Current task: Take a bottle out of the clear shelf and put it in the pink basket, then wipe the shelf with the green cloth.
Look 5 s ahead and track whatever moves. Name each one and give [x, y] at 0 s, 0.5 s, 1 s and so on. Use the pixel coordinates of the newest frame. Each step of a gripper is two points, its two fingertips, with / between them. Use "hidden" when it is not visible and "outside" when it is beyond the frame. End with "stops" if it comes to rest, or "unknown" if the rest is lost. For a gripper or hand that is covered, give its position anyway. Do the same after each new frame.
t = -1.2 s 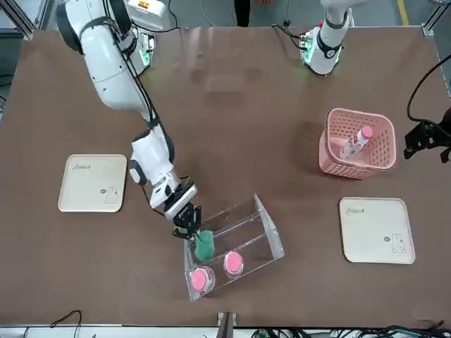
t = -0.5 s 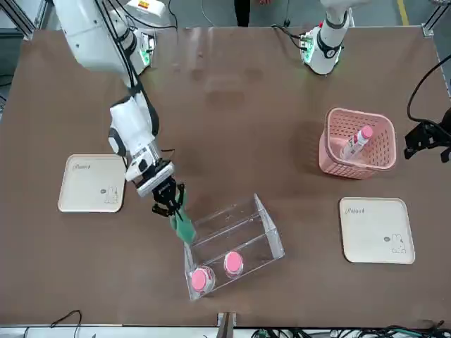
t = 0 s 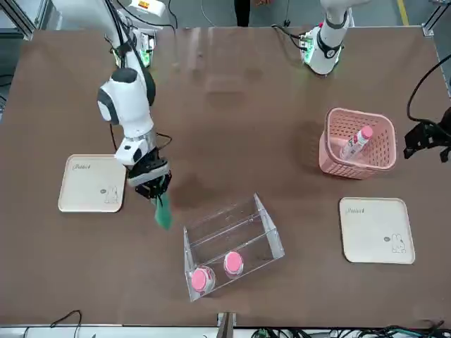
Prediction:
green cloth: [162, 210] [144, 180] [122, 172] [99, 165] [83, 158] [86, 159] [83, 161] [79, 162] [75, 165] stops
left gripper: [161, 206]/[163, 204] [137, 185]/[141, 180] [116, 174]/[118, 169] [95, 163]/[96, 159] [79, 154]/[79, 150] [82, 154]/[82, 151] [78, 156]/[78, 153] [72, 158]/[72, 155] [67, 161]/[67, 159] [54, 171]/[59, 159] [39, 184]/[49, 162]

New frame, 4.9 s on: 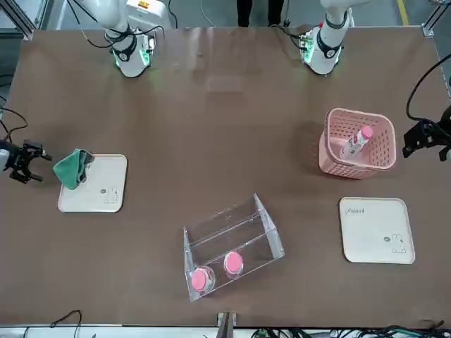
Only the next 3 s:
left gripper: [42, 180]/[52, 158] [32, 204]/[48, 183] [42, 217]/[64, 202] [53, 203]/[74, 195] [54, 186]/[70, 179] [56, 168]/[65, 164] [56, 158]/[63, 154]
right gripper: [405, 157]/[443, 161] [405, 157]/[443, 161] [404, 154]/[440, 157] [401, 149]/[437, 151] [401, 148]/[436, 149] stops

